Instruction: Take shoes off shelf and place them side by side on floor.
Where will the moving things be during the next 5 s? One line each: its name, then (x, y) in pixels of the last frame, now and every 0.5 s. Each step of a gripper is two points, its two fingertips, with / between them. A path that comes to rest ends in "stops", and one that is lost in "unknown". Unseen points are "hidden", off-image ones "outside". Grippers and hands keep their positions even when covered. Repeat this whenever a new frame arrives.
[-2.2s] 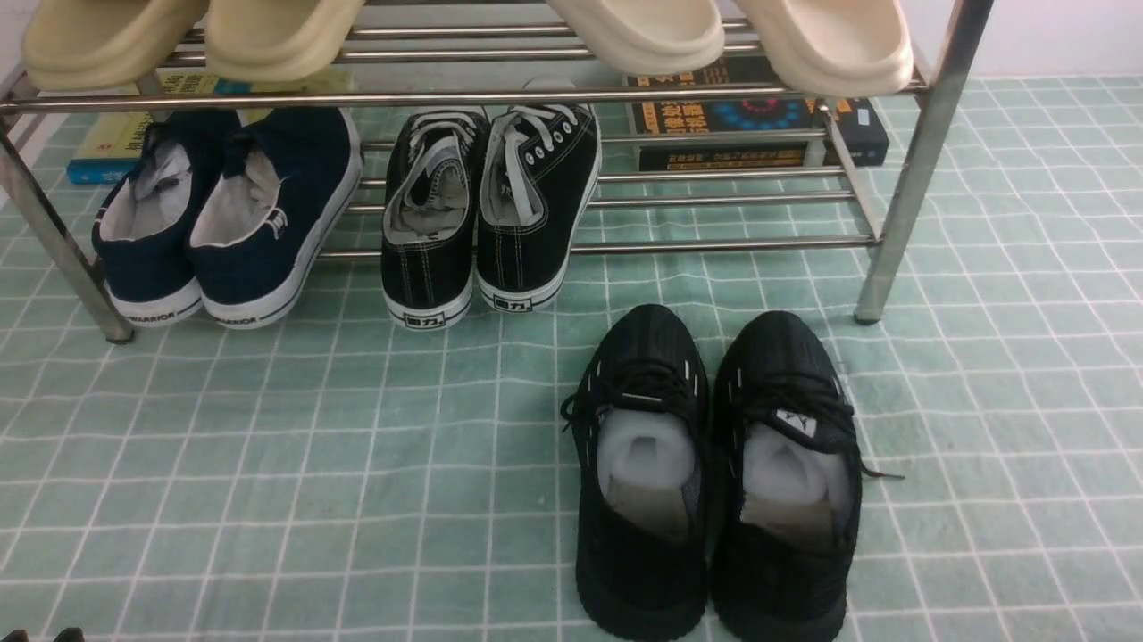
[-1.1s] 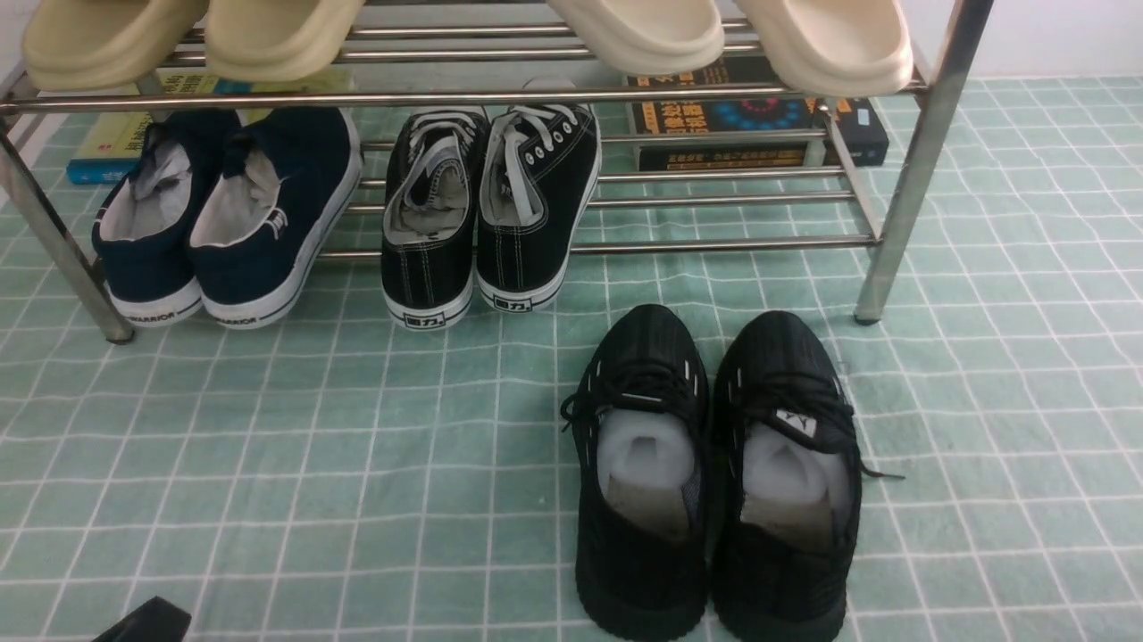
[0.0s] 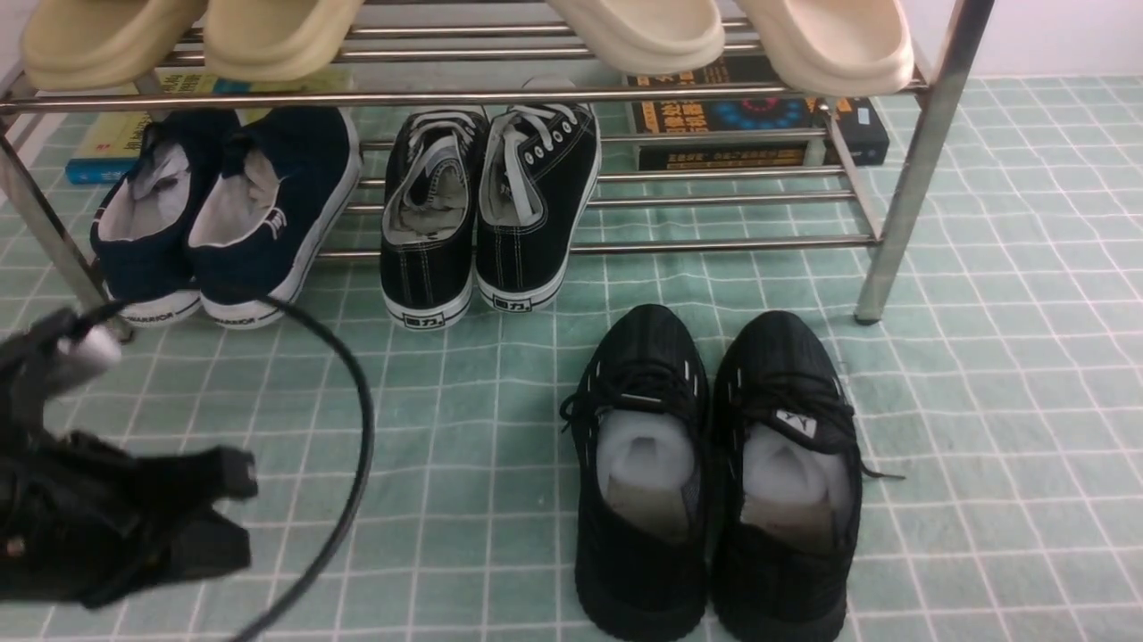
navy slip-on shoe: (163, 218) (163, 218) (163, 218) (163, 218) (163, 218) (138, 222) (98, 282) (39, 449) (72, 457) (101, 444) (125, 457)
robot's left gripper: (242, 565)/(243, 565) outside outside/(10, 239) (29, 244)/(89, 209) (66, 244)/(117, 208) (110, 244)/(115, 240) outside outside outside (22, 473)/(30, 468) (33, 470)/(46, 462)

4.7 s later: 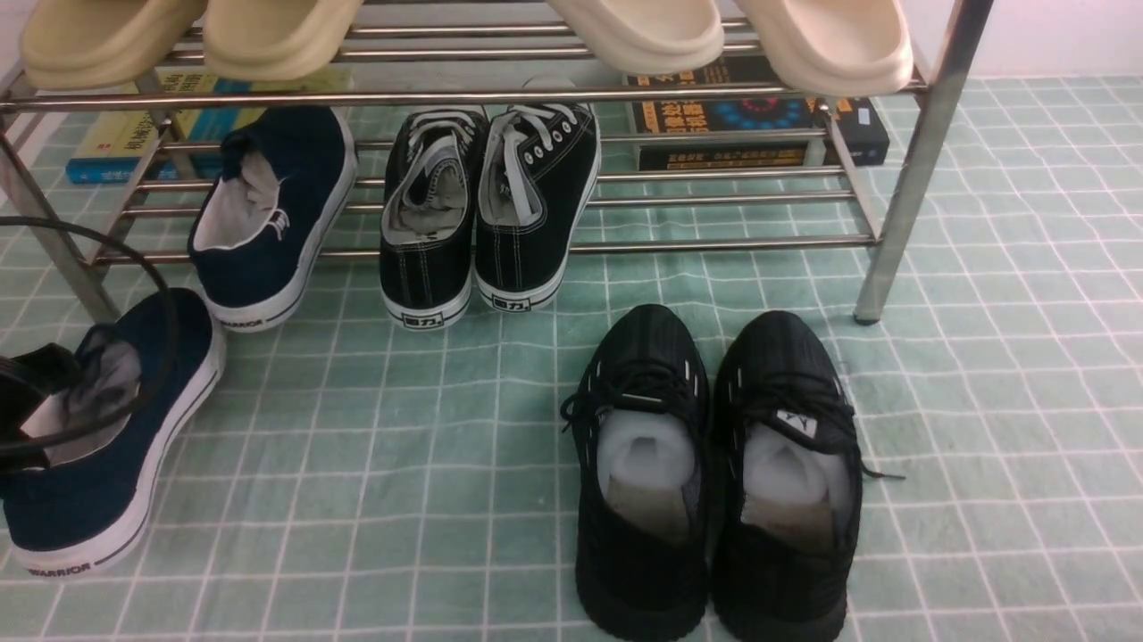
navy slip-on shoe: (111, 433) (134, 473) stops
navy slip-on shoe: (273, 216) (273, 216) (273, 216) (273, 216) (273, 216) (261, 232) (224, 331) (281, 406) (285, 410) (271, 398) (272, 407)
robot's left gripper: (21, 464)/(29, 459) (33, 495)/(73, 470) outside/(21, 271) (142, 229)/(151, 226) (161, 245)/(219, 222) (204, 261)/(208, 259) (139, 351)/(144, 349) (211, 458)/(215, 456) (197, 426)/(201, 424) (200, 426)/(204, 424) (209, 423)/(214, 421)

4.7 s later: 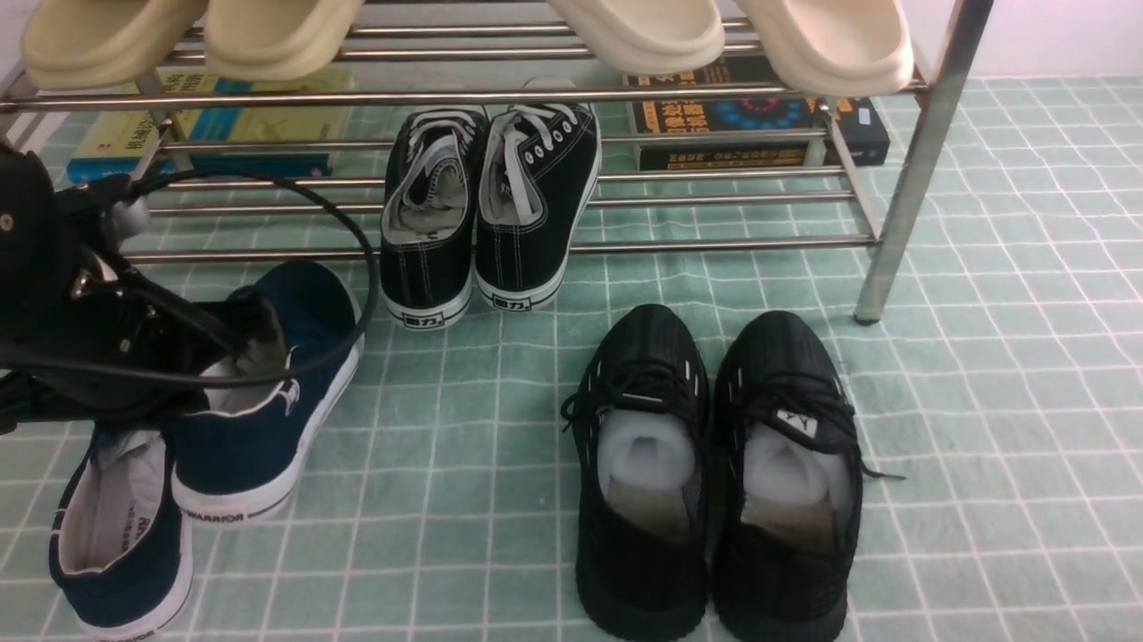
navy slip-on shoe: (264, 392) (279, 420) (293, 453) stops
robot's left gripper: (195, 411)/(200, 409) (210, 433)/(218, 430) (150, 440)/(189, 430) outside (93, 511)/(95, 511) (90, 539)/(94, 539) (76, 627)/(83, 627) outside outside stops

